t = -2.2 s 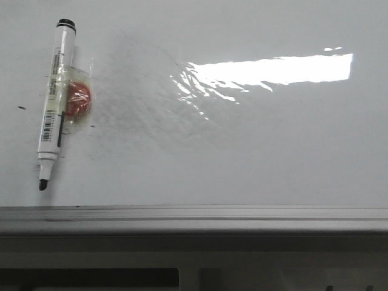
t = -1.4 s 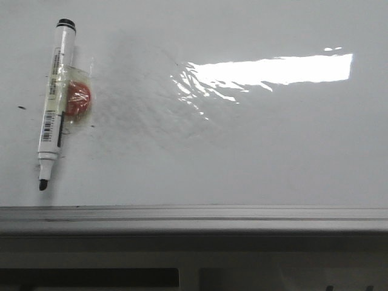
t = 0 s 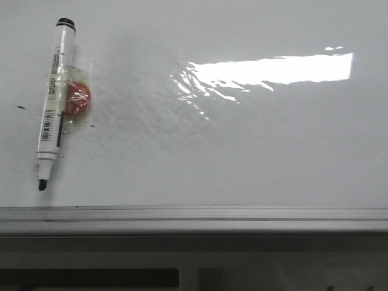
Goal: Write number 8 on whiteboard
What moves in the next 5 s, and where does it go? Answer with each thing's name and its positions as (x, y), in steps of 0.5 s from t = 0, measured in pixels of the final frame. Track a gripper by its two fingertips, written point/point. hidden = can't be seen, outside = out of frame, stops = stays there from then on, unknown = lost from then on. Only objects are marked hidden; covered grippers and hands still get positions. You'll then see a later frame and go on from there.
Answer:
white marker with taped red magnet: (58, 102) (58, 102) (58, 102) (58, 102) (58, 102) (70, 95) (102, 77) (129, 63) (134, 59) (139, 56) (190, 16)
left gripper: outside outside outside outside (50, 103)/(24, 99) (85, 127)/(60, 117) (100, 122)/(81, 99) (108, 112)/(92, 79) (84, 84)/(67, 49) (59, 56)/(42, 20) outside
right gripper: outside outside outside outside outside outside outside (184, 43)/(169, 15) (167, 42)/(152, 15) (150, 40)/(135, 15) outside

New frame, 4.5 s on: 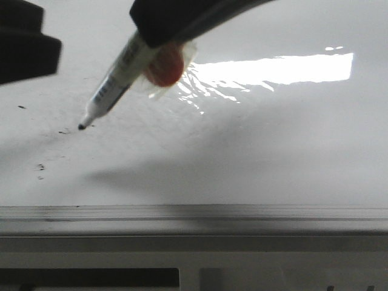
white marker with taped red magnet: (139, 56) (190, 16) (234, 31) (233, 21) (165, 18) (112, 47) (97, 56) (84, 56) (58, 74) (49, 100) (50, 104)
left gripper: (59, 56)/(42, 20) outside outside outside (28, 47)/(8, 13) (67, 87)/(49, 51) (91, 109)/(74, 77) (83, 100)/(65, 81) (64, 101)/(43, 100) (62, 121)/(37, 128) (61, 100)/(29, 119)
right gripper: (150, 40)/(135, 15) outside (273, 30)/(249, 17) outside (155, 3)/(124, 0) (144, 25)/(107, 19) (135, 35)/(85, 26) (135, 33)/(71, 22) (148, 45)/(66, 32) (154, 49)/(74, 37) (158, 52)/(78, 40)

